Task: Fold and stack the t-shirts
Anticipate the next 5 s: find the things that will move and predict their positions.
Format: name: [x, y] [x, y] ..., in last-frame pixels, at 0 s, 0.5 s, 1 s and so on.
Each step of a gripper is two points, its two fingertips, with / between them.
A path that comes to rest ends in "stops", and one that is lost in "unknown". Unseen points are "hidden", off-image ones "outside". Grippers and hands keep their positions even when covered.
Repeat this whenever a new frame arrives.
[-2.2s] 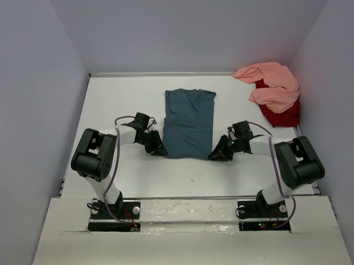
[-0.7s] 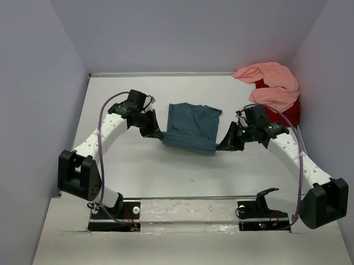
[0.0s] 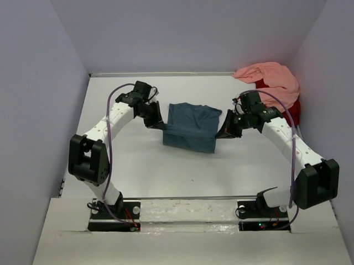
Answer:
teal t-shirt: [192, 128] [192, 126] [192, 122] [195, 117] [197, 115] [196, 110] [195, 107] stops
robot's left gripper: [165, 128]/[165, 128] [168, 120]/[168, 120] [172, 111]/[172, 111] [176, 101]/[176, 101] [180, 101]/[180, 101] [181, 90]/[181, 90] [178, 96]/[188, 90] [173, 92]/[184, 86] [163, 95]/[176, 90] [165, 105]/[176, 100] [172, 105]/[181, 102]
robot's right gripper: [216, 136]/[216, 136] [217, 131]/[217, 131] [218, 123]/[218, 123] [222, 114]/[222, 114] [224, 109]/[224, 109] [221, 103]/[221, 103] [217, 98]/[225, 102] [220, 88]/[231, 92] [212, 110]/[223, 118] [208, 111]/[216, 120] [208, 112]/[216, 120]

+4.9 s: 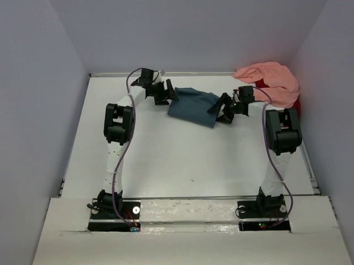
teal t-shirt: [195, 107] [197, 109] [195, 115] [192, 135] [192, 152] [191, 156] stops
robot's left gripper: [169, 104]/[179, 100] [181, 109]/[183, 108] [180, 116]/[181, 115] [178, 143]/[179, 143] [172, 159]/[173, 159] [167, 161]/[178, 159] [163, 160]/[178, 158] [155, 139]/[155, 139] [167, 138]/[167, 138] [183, 143]/[183, 143] [181, 146]/[181, 146]
robot's right gripper: [208, 112]/[216, 120] [213, 119]/[213, 119] [213, 119]/[213, 119] [207, 138]/[207, 138] [215, 160]/[215, 160] [213, 161]/[223, 165] [214, 149]/[221, 151] [205, 151]/[205, 151] [196, 147]/[196, 147] [198, 150]/[198, 150] [198, 150]/[198, 150]

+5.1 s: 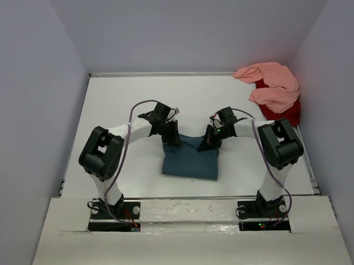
teal t-shirt: [191, 157] [191, 157] [190, 156] [190, 156] [190, 156] [190, 156] [190, 156] [192, 156] [197, 156] [194, 147] [178, 118]
robot's left gripper: [182, 145]/[182, 145] [182, 142]/[182, 142] [168, 131]/[168, 131] [178, 130]/[178, 130] [176, 138]/[177, 138] [159, 156]/[173, 155] [161, 161]/[174, 160] [170, 157]/[181, 155] [180, 157]/[180, 157] [180, 149]/[180, 149] [162, 118]/[162, 118]
robot's right gripper: [199, 150]/[199, 150] [198, 150]/[198, 150] [198, 150]/[198, 150] [198, 148]/[198, 148] [195, 126]/[202, 128] [206, 138]/[217, 140] [209, 138]/[220, 140] [211, 142]/[222, 144] stops

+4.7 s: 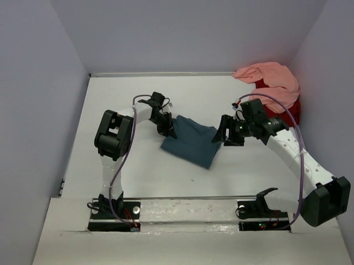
teal t-shirt: [191, 141] [166, 108] [136, 99] [120, 96] [114, 95] [110, 93] stops
robot's left gripper: [175, 138]/[175, 138] [152, 109]/[152, 109] [120, 104]/[120, 104] [100, 103]/[100, 103] [95, 99]/[97, 98] [86, 98]/[100, 94] [103, 75]/[103, 75] [98, 98]/[98, 98] [98, 97]/[98, 97] [91, 97]/[91, 97] [93, 100]/[93, 100]

